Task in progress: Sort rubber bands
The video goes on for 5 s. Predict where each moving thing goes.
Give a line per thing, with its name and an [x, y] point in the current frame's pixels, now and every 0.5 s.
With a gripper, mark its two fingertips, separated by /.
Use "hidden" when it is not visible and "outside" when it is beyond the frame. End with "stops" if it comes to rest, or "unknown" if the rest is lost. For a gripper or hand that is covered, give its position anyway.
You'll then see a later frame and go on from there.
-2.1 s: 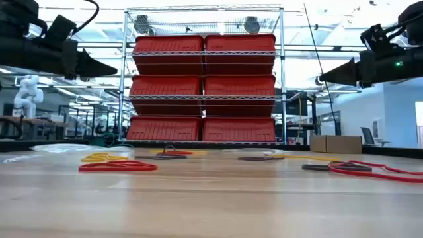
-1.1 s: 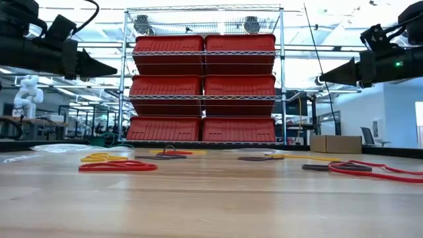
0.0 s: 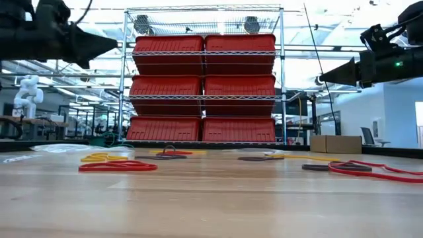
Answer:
clear zipper bag: [17, 160] [17, 160] [17, 160] [17, 160] [15, 161] [28, 162] [28, 162] [28, 162] [28, 161] [38, 138] [95, 95]
robot's left gripper: [119, 47]/[119, 47] [115, 43]/[115, 43] [74, 71]/[73, 71] outside outside [69, 124]/[68, 124] outside outside outside outside [23, 57]/[20, 56]
robot's right gripper: [319, 79]/[319, 79] [319, 79]/[319, 79] [319, 79]/[319, 79] [319, 79]/[319, 79] [319, 79]/[319, 79] [319, 79]/[319, 79] [319, 74]/[319, 74] [318, 72]/[318, 72] [318, 71]/[318, 71] [319, 61]/[319, 61] [340, 3]/[340, 3]

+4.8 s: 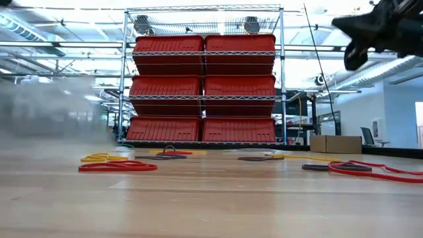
clear zipper bag: [52, 116] [160, 63] [199, 66] [212, 56] [218, 54] [225, 54] [230, 56] [230, 49] [226, 39] [221, 44] [217, 50]
robot's left gripper: outside [108, 52]/[107, 52] [168, 57]/[168, 57] [172, 45]/[172, 45] [177, 38]/[177, 37] [181, 34]/[181, 34] [184, 35]/[183, 35] [175, 11]/[175, 10] [179, 19]/[180, 15] [183, 15]/[183, 12] [182, 17]/[182, 17]
robot's right gripper: [331, 22]/[331, 22] outside outside [219, 7]/[217, 12] [218, 17]/[218, 17] [229, 10]/[229, 10] [240, 17]/[240, 17] [241, 15]/[241, 15] [240, 1]/[240, 1] outside [243, 21]/[243, 21]

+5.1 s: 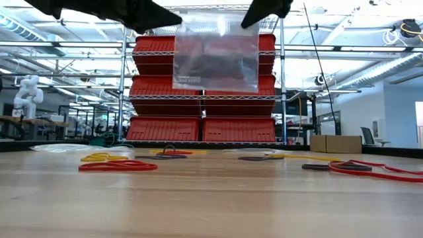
clear zipper bag: [216, 51] [213, 72] [211, 93] [211, 98] [207, 100] [203, 103] [207, 99] [205, 99] [203, 100] stops
robot's left gripper: [181, 22]/[181, 22] [175, 49]/[175, 49] [177, 61]/[177, 61] [178, 63]/[178, 63] [178, 64]/[178, 64] [178, 64]/[178, 64] [179, 62]/[179, 62] [179, 59]/[179, 59] [179, 59]/[179, 59] [179, 58]/[179, 58] [177, 62]/[177, 62]
robot's right gripper: [243, 26]/[243, 26] [226, 4]/[228, 10] [188, 18]/[189, 25] [183, 51]/[185, 56] [182, 52]/[182, 53] [191, 62]/[191, 63] [216, 56]/[216, 56] [239, 71]/[239, 71] [255, 78]/[255, 78] [236, 34]/[236, 39] [211, 49]/[211, 49]

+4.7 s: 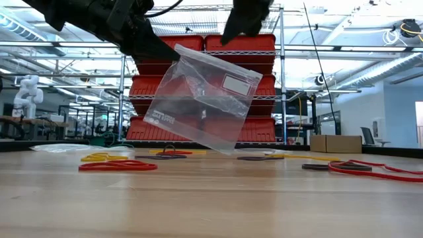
clear zipper bag: [203, 99] [200, 101] [197, 102] [195, 103] [188, 101] [189, 99] [187, 100] [179, 100] [174, 93] [168, 86] [160, 78]
robot's left gripper: [179, 58]/[179, 58] [177, 62]/[177, 62] [177, 61]/[177, 61] [178, 60]/[178, 60] [177, 60]/[177, 60] [176, 60]/[176, 60] [175, 63]/[175, 63] [186, 59]/[186, 59] [187, 46]/[187, 46] [185, 43]/[185, 43] [184, 39]/[184, 39]
robot's right gripper: [222, 41]/[222, 43] [208, 58]/[208, 58] [204, 66]/[204, 66] [204, 76]/[204, 76] [194, 79]/[194, 79] [185, 79]/[185, 79] [181, 95]/[181, 95] [171, 83]/[173, 87] [179, 50]/[182, 62] [167, 73]/[167, 73] [166, 65]/[166, 65]

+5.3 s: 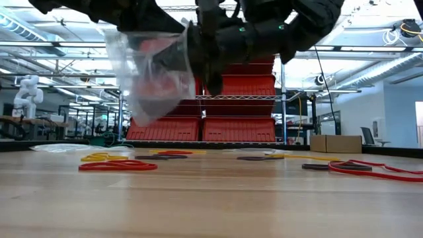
clear zipper bag: [151, 71] [157, 81] [209, 78] [181, 103] [171, 101] [163, 99] [161, 99] [161, 98] [170, 86] [184, 60] [186, 58]
red rubber band: [118, 166] [118, 166] [118, 166] [118, 166] [118, 166] [118, 166] [123, 165] [138, 164] [173, 41] [190, 14] [199, 17]
robot's left gripper: [187, 32]/[187, 32] [185, 35]/[185, 35] [177, 53]/[177, 53] [168, 60]/[168, 60] [154, 46]/[154, 46] [148, 47]/[148, 47] [146, 48]/[146, 48] [146, 47]/[146, 47] [150, 40]/[150, 40] [159, 15]/[159, 15] [159, 17]/[159, 17]
robot's right gripper: [155, 59]/[157, 63] [168, 60]/[175, 79] [197, 39]/[202, 56] [210, 23]/[212, 42] [169, 46]/[181, 70] [113, 156]/[148, 152] [128, 177]/[150, 174] [138, 169]/[138, 169] [165, 6]/[165, 6] [192, 2]/[192, 2] [196, 3]/[196, 3]

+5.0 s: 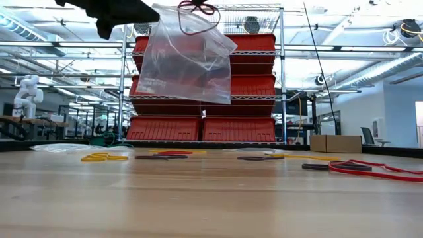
clear zipper bag: [186, 58] [185, 58] [183, 63] [189, 77] [182, 84] [181, 87] [180, 89] stops
red rubber band: [199, 17] [196, 30] [187, 53] [185, 87] [178, 94] [176, 98] [175, 99] stops
red rubber band: [379, 171] [379, 171] [379, 171] [379, 171] [379, 171] [379, 171] [379, 171] [374, 168] [376, 168] [385, 171] [393, 173]
robot's left gripper: [159, 17]/[159, 17] [159, 16]/[159, 16] [161, 23]/[161, 23] [163, 39]/[163, 39] [161, 43]/[161, 43] [160, 47]/[160, 47] [159, 48]/[159, 48] stops
robot's right gripper: [196, 3]/[196, 3] [192, 24]/[192, 24] [179, 32]/[182, 35] [198, 26]/[203, 34] [289, 62]/[288, 69] [349, 153]/[337, 153] [334, 153]/[329, 153] [336, 167]/[330, 166] [346, 142]/[346, 142] [419, 156]/[419, 156] outside

